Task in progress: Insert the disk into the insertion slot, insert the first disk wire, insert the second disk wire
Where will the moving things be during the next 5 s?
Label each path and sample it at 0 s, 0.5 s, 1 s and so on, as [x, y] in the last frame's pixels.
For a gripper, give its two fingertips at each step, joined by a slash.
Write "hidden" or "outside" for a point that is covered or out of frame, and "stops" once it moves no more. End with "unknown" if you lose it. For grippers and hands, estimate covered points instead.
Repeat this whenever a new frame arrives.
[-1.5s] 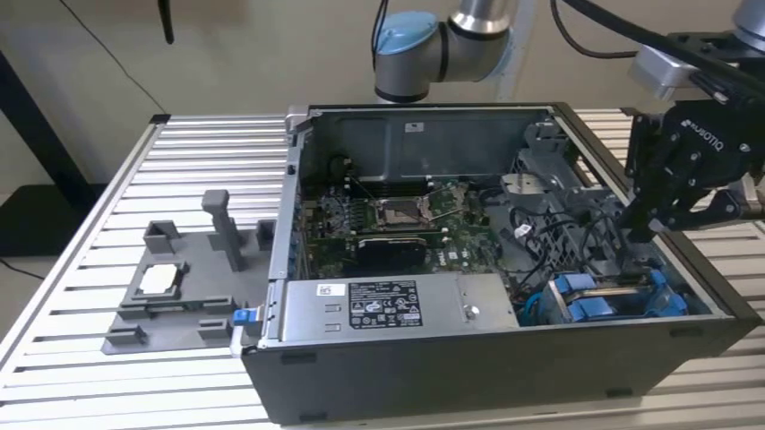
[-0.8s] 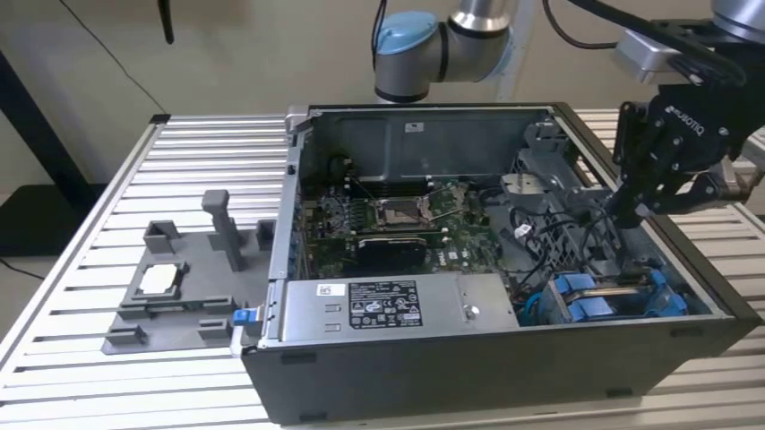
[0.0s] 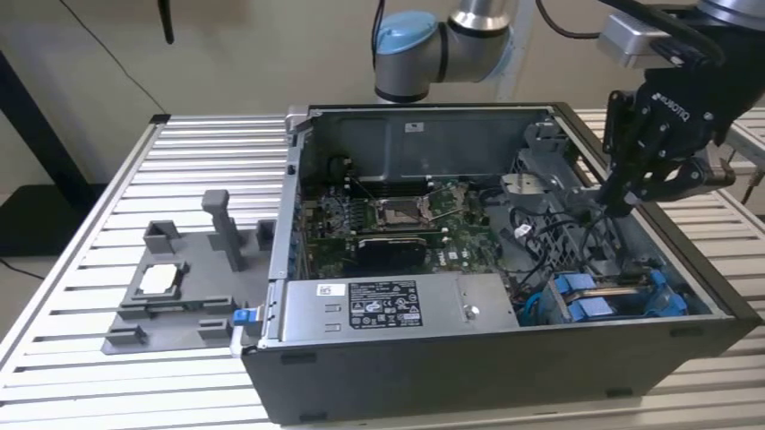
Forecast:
gripper: [604, 202]/[613, 214] [594, 202]/[602, 214] [582, 203]/[590, 215] [580, 203]/[588, 215] [583, 203]/[591, 215] [587, 203]/[595, 215] [588, 207]/[597, 218] [588, 208]/[598, 220] [582, 205]/[591, 216] stops

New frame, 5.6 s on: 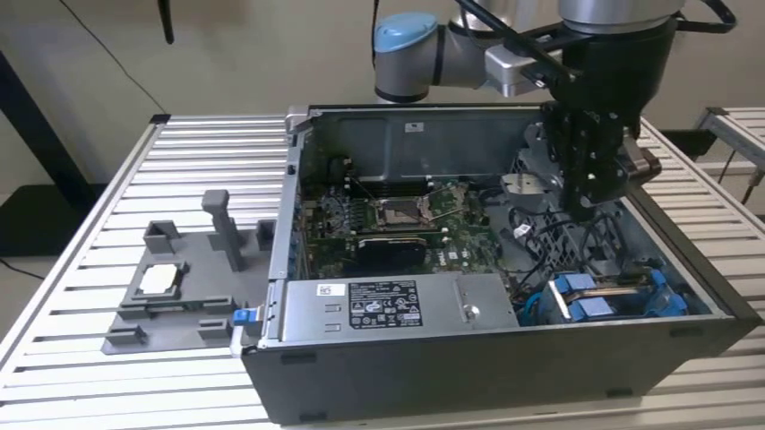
black disk wire with white tag: [546, 235] [546, 235] [546, 235] [547, 235] [549, 236] [550, 237] [551, 237] [551, 238] [554, 238] [558, 238] [562, 239]
gripper: [569, 208]/[579, 218] [569, 209]/[579, 219] [569, 210]/[579, 220] [569, 211]/[579, 221] [571, 214]/[575, 218] [571, 214]/[574, 217] [570, 214]/[574, 217] [575, 217]/[578, 221] [583, 224]/[586, 228] [591, 231]/[595, 235] [598, 238]/[602, 242]

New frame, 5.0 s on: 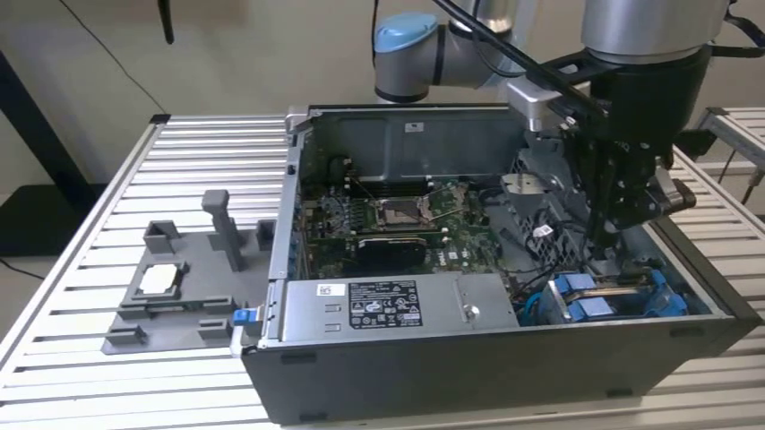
gripper: [598, 238]/[602, 242] [595, 234]/[598, 238] [591, 226]/[594, 230] [597, 232]/[601, 237] [604, 238]/[607, 243] [610, 244]/[614, 249] [614, 245]/[618, 250] [614, 242]/[617, 246] [616, 246]/[619, 251] [617, 252]/[620, 257] [613, 258]/[617, 263]

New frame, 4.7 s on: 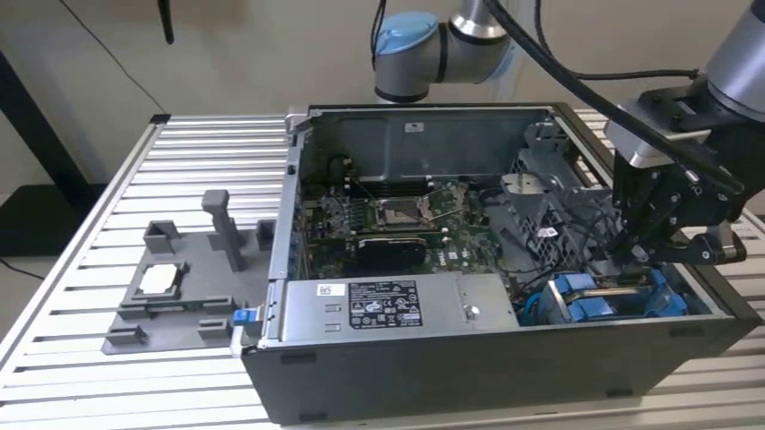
gripper: [616, 254]/[619, 259] [612, 260]/[615, 265] [612, 261]/[615, 266] [611, 262]/[614, 267] [610, 264]/[613, 268] [610, 265]/[613, 270] [610, 265]/[613, 270] [610, 267]/[613, 272] [610, 270]/[613, 275] [608, 273]/[611, 279] [607, 265]/[615, 282]

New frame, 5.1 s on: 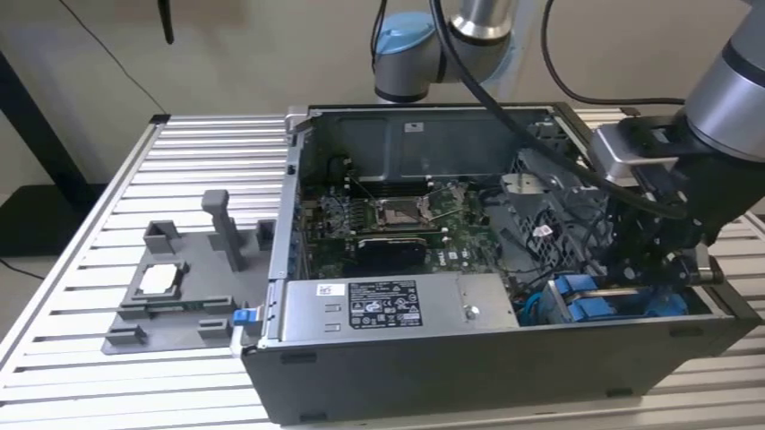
gripper: [608, 264]/[616, 280] [610, 261]/[618, 277] [617, 250]/[626, 266] [619, 235]/[628, 252] [615, 225]/[624, 242] [597, 215]/[605, 231] [589, 212]/[597, 227] [583, 213]/[591, 227] [580, 216]/[589, 230] stops

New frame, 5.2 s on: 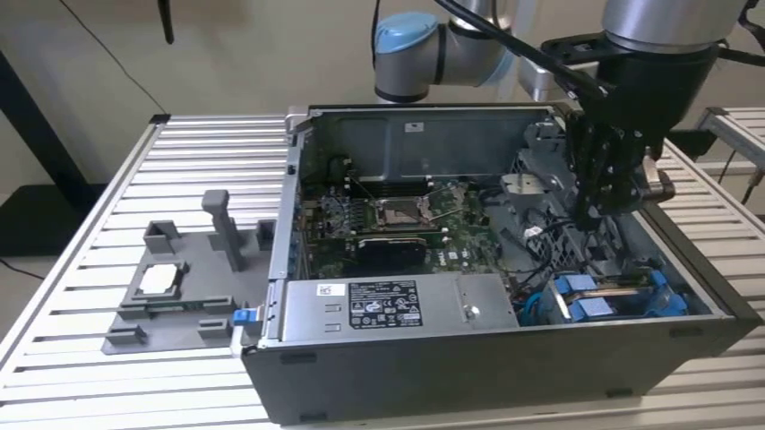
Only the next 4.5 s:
gripper: [578, 218]/[585, 229] [581, 222]/[584, 226] [581, 222]/[583, 227] [579, 223]/[586, 232] [577, 225]/[584, 233] [575, 224]/[581, 233] [576, 227]/[582, 235] [578, 230]/[581, 234] [583, 237]/[586, 241] [595, 249]/[598, 253]

